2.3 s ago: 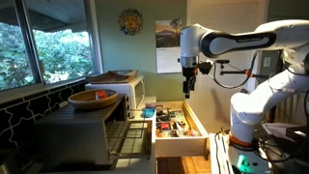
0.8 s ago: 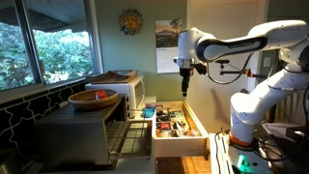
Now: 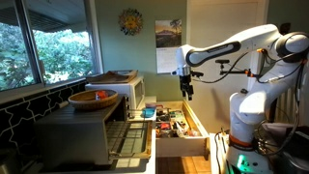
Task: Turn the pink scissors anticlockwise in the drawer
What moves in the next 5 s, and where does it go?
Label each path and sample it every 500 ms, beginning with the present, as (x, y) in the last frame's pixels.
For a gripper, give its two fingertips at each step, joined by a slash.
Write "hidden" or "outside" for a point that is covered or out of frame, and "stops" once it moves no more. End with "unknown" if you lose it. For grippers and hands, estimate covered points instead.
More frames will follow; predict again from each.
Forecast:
gripper: (184, 97)/(190, 100) (187, 101)/(193, 104) (186, 101)/(192, 103) (183, 100)/(190, 104) (177, 105)/(184, 109) (172, 110)/(180, 112) (172, 111)/(180, 114) (168, 110)/(176, 114) (166, 115)/(174, 118) (165, 120)/(171, 121) (165, 123)/(170, 124)

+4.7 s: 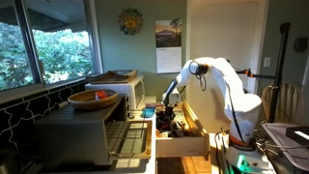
pink scissors: (165, 125) (165, 125) (165, 125) (165, 125) (165, 125) (165, 125) (166, 123) (169, 121) (172, 120) stops
gripper: (165, 121)/(170, 123) (165, 123)/(169, 125) (164, 124)/(168, 125) (162, 124)/(167, 125) (162, 125)/(168, 126) (163, 125)/(166, 126) (165, 123)/(167, 123) (168, 121)/(170, 122) (173, 120)/(175, 121) (173, 118)/(174, 118) (171, 118)/(171, 119)

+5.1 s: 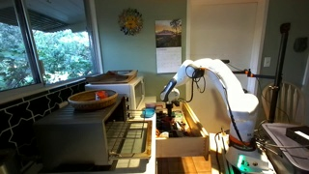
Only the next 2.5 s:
gripper: (171, 119)/(171, 120) (170, 122)/(170, 123) (169, 125)/(168, 126) (168, 123)/(166, 126) (169, 119)/(167, 123) (175, 112)/(176, 116)

